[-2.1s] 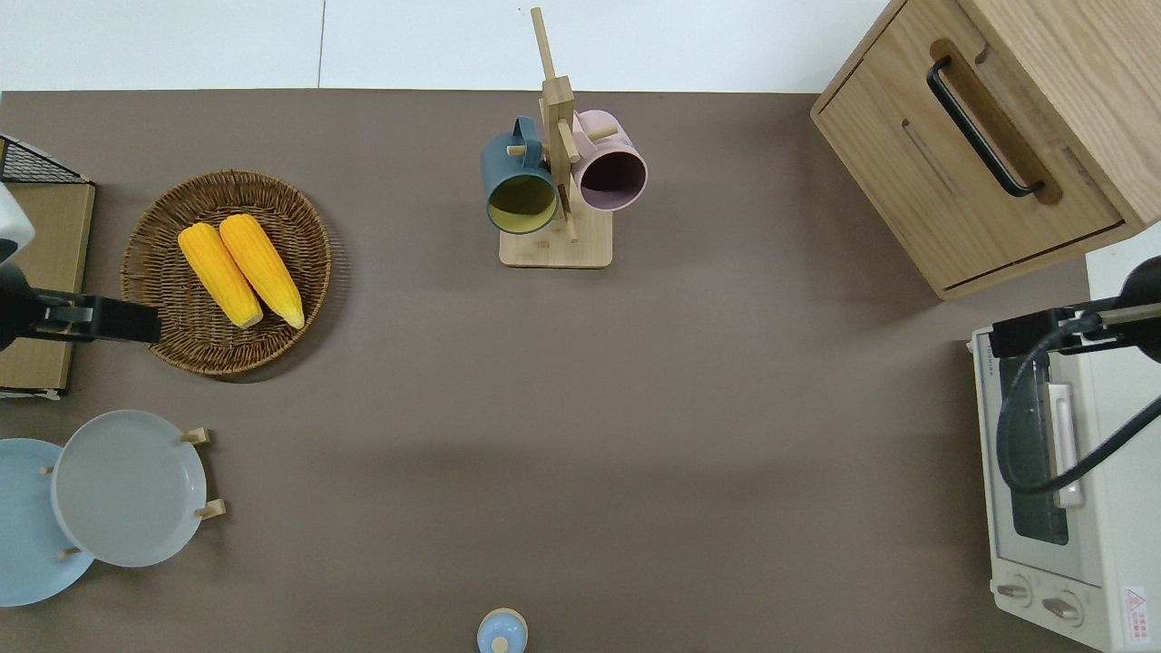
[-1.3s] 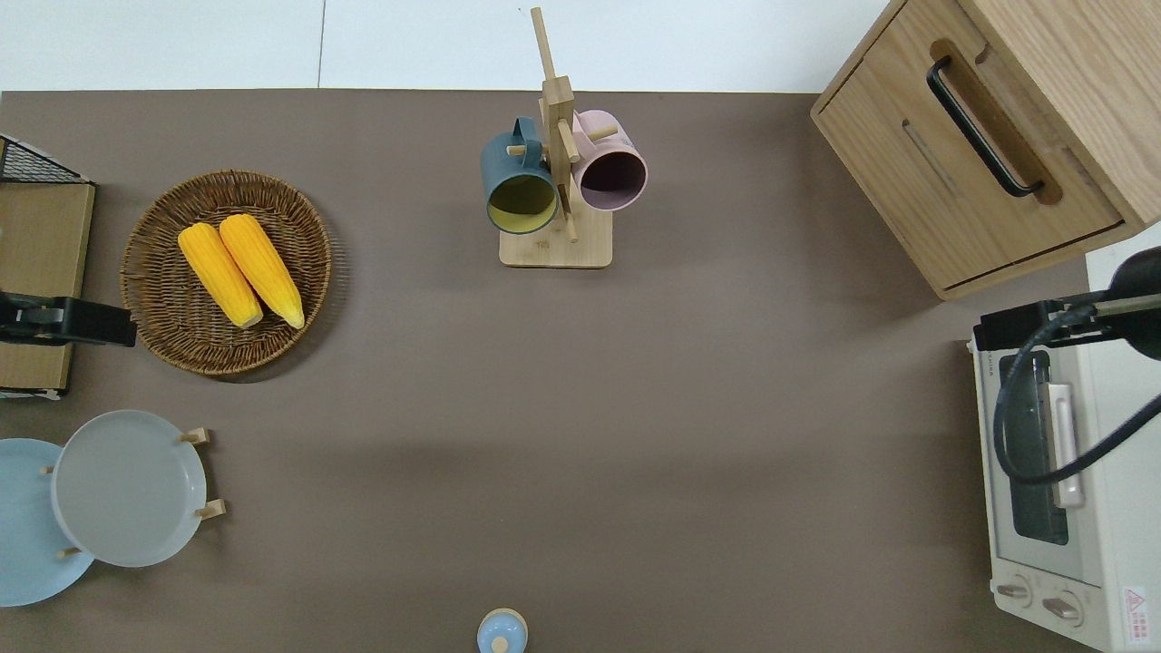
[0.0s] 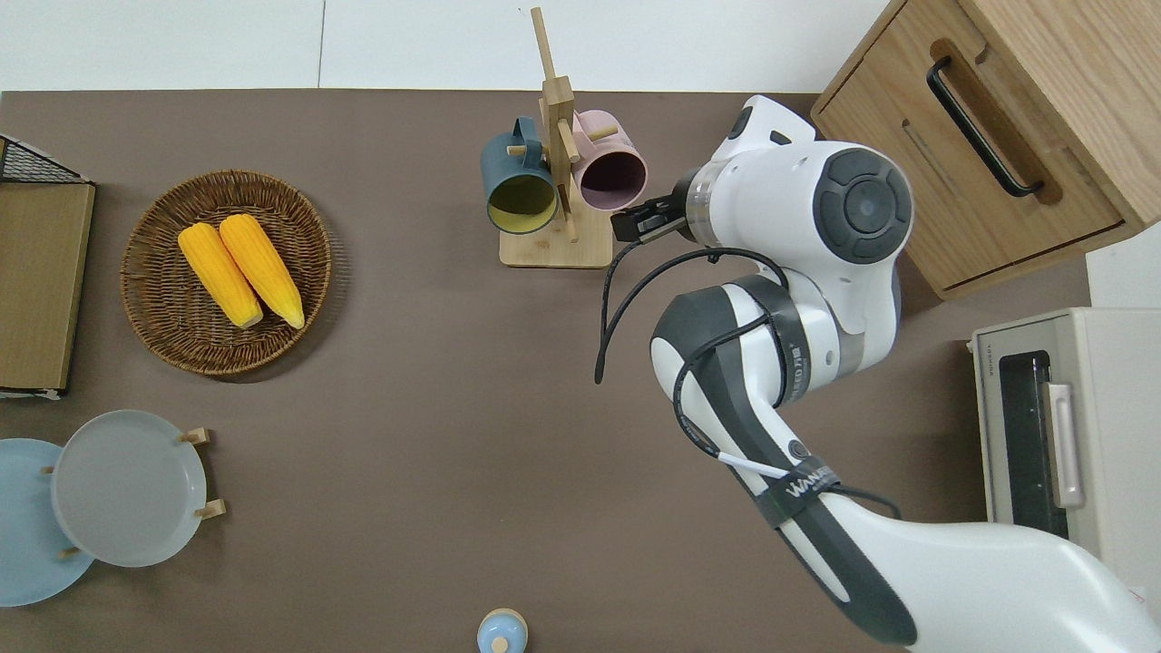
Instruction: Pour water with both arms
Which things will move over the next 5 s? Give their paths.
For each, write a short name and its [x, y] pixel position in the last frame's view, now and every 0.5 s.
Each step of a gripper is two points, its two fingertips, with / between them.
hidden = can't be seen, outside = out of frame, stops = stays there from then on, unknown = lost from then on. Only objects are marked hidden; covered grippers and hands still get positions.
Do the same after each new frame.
pink mug: [610, 165] [610, 164] [611, 145] [664, 155] [716, 165] [748, 186] [698, 257] [639, 324] [539, 372] [461, 404] [427, 415]
right gripper: [613, 219]/[624, 236] [598, 169]/[609, 191] [615, 154]/[626, 174] [669, 163]/[680, 183] [723, 171]/[733, 192] [755, 190]/[766, 209] [705, 252]/[715, 254] [642, 311]/[652, 299] [535, 358]/[537, 342] [457, 388]/[455, 370] [422, 399]/[420, 380]

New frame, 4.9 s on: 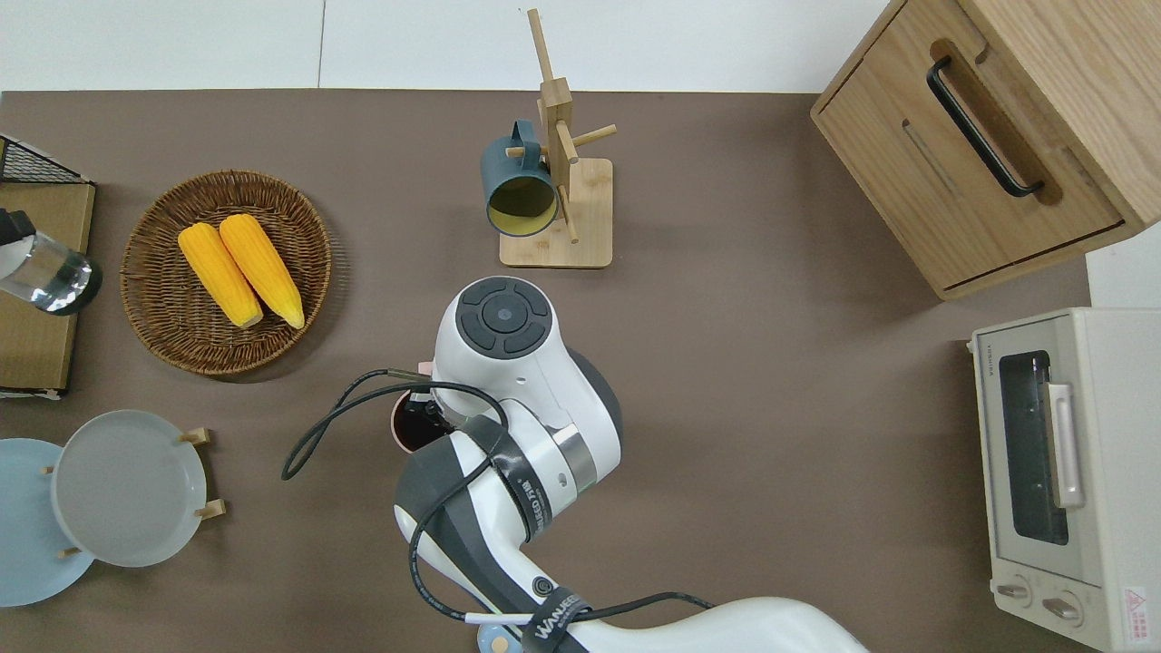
white and clear water bottle: [18, 258] [86, 305] [168, 352] [221, 378] [236, 388] [272, 424] [316, 450] [358, 466] [394, 481] [397, 486] [404, 475]
left gripper: [27, 223]/[34, 247] [138, 301]/[138, 320] [220, 355]/[218, 370] [272, 384]/[267, 398] [284, 392]/[280, 407] [320, 433]/[316, 447] [363, 463]/[357, 474] [405, 480]/[395, 488] [441, 495]/[428, 501] [440, 496]/[429, 504] [446, 484]/[434, 492]
right gripper: [423, 399]/[421, 381] [419, 397]/[419, 379] [413, 395]/[414, 375] [403, 388]/[406, 366] [440, 352]/[448, 327] [597, 318]/[604, 290] [751, 314]/[757, 287] [887, 323]/[892, 298] [1005, 334]/[1009, 312] [1000, 333]/[1004, 311] [987, 336]/[989, 314]

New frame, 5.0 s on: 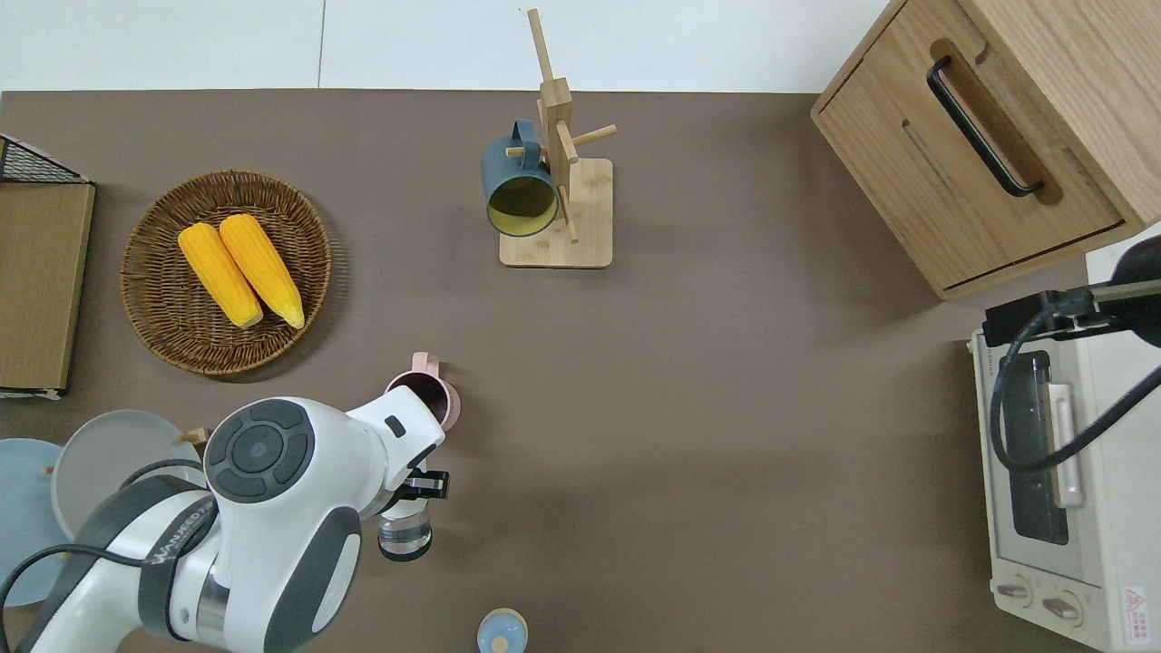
white and clear water bottle: [404, 475] [406, 470] [395, 466] [390, 464] [388, 461] [386, 456] [365, 459] [284, 417] [139, 334] [25, 285] hidden
left gripper: [446, 484]/[434, 492] [447, 479]/[435, 486] [435, 473]/[424, 483] [432, 471]/[421, 479] [430, 466]/[419, 475] [428, 460]/[417, 469] [410, 465]/[400, 475] [325, 415]/[322, 430] [170, 329]/[172, 345] outside outside

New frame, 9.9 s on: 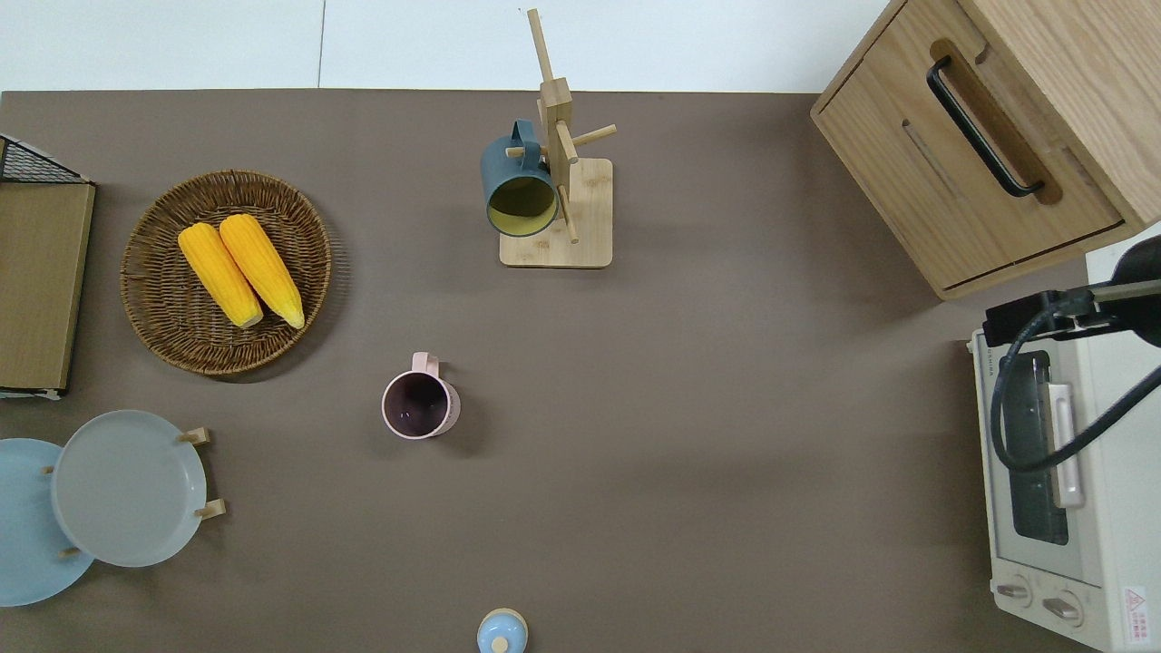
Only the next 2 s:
left gripper: outside outside [22, 308]/[34, 325] [86, 308]/[94, 326] [184, 304]/[184, 322]

